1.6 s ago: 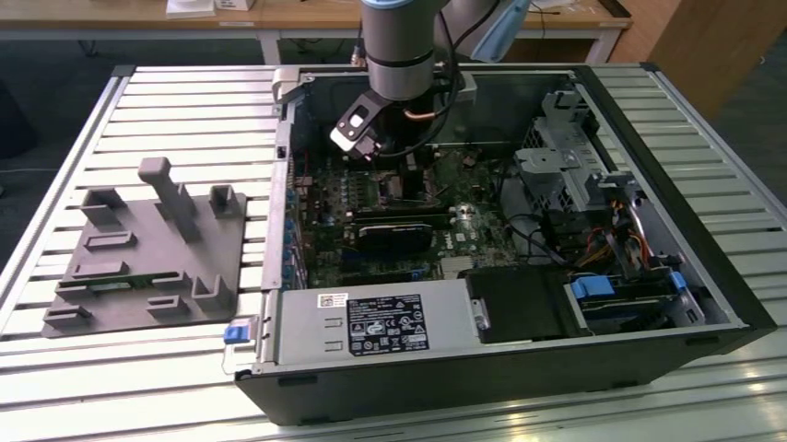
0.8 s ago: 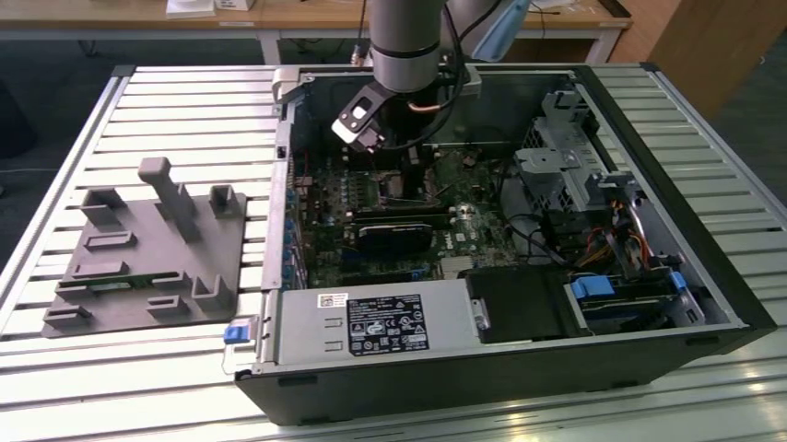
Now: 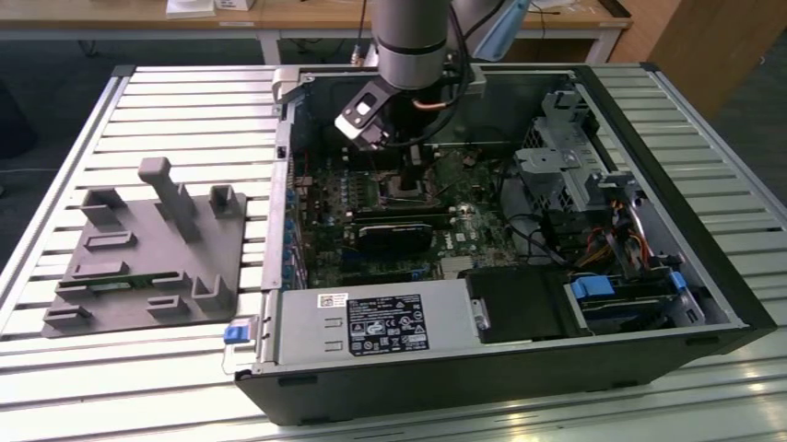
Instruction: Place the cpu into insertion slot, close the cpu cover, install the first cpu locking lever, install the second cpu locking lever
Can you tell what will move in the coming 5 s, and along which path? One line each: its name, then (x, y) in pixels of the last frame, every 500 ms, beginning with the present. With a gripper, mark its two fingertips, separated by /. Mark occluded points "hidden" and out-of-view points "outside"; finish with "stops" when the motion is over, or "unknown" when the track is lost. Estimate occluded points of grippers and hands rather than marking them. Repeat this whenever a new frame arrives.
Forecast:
gripper: (408, 194)/(405, 181) (408, 189)/(407, 185) (408, 187)/(408, 186) (408, 185)/(408, 185) (408, 184)/(408, 184) (408, 182)/(408, 181) (408, 178)/(408, 178) (409, 172)/(409, 172) (410, 159)/(410, 158) stops

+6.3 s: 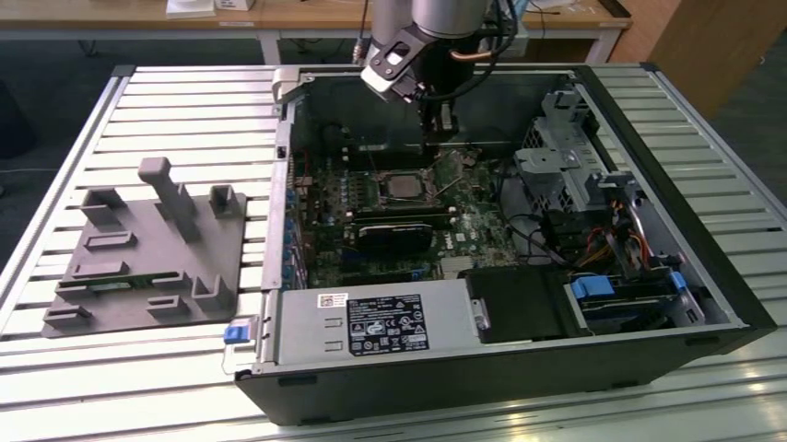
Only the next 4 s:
gripper: (428, 160)/(428, 160) (432, 160)/(432, 160) (437, 160)/(437, 160) (442, 160)/(442, 160) (448, 160)/(448, 160) (450, 160)/(449, 160) (452, 161)/(452, 161) (458, 160)/(458, 160) (460, 160)/(460, 160)

